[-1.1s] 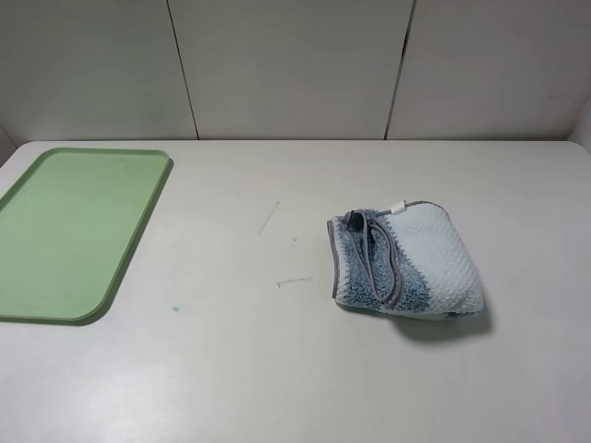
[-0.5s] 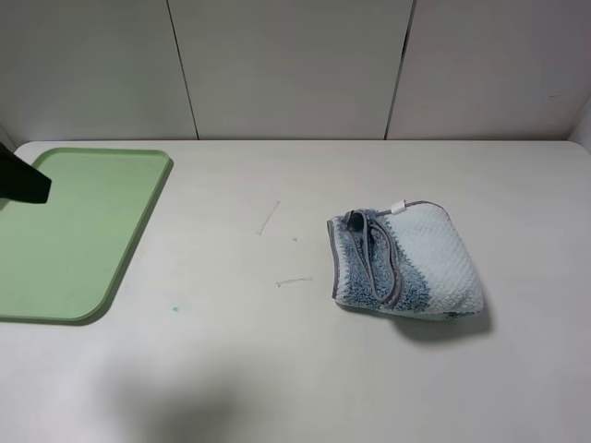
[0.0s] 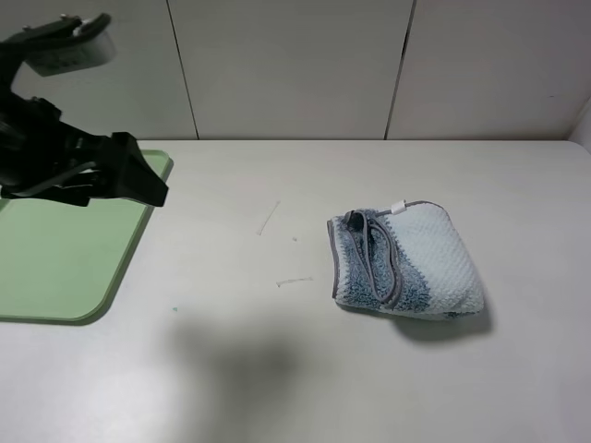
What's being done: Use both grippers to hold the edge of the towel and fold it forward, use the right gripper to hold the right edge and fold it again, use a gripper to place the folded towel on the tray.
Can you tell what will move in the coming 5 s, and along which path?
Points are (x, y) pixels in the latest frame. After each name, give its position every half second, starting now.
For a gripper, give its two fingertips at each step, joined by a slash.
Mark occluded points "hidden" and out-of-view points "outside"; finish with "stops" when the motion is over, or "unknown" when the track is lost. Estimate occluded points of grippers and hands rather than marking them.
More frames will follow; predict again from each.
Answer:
folded blue and white towel: (406, 263) (406, 263) (406, 263) (406, 263) (406, 263) (407, 263) (407, 264) (406, 263) (397, 265) (377, 270) (334, 256)
black robot gripper: (85, 205)/(163, 205) (189, 215)/(265, 219) (284, 226)/(362, 236) (322, 244)/(398, 256) (325, 259)/(397, 271) (325, 267)/(393, 279) (335, 269)/(390, 279) (349, 272)/(378, 277) (352, 274)/(364, 275) (337, 275)/(349, 277) (300, 249)/(310, 251)

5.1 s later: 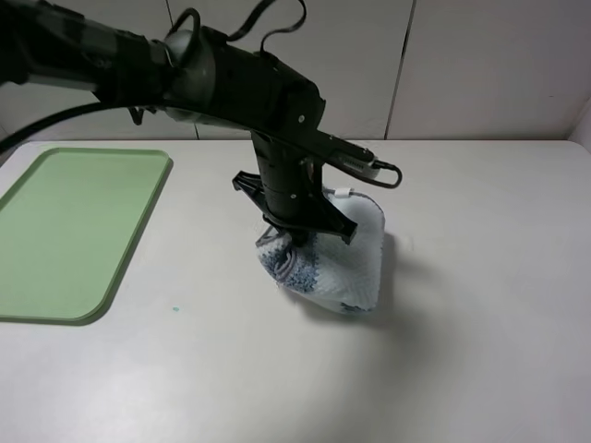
folded blue and white towel: (326, 253) (265, 224) (203, 209) (141, 200) (98, 196) (69, 201) (61, 210) stops
black robot gripper: (294, 244)/(303, 246) (238, 208)/(247, 209) (180, 189)/(189, 191) (116, 183)/(126, 184) (68, 183)/(77, 184) (31, 183)/(64, 186) (3, 182)/(78, 190) (0, 152)/(60, 159) (0, 167)/(28, 170) outside outside

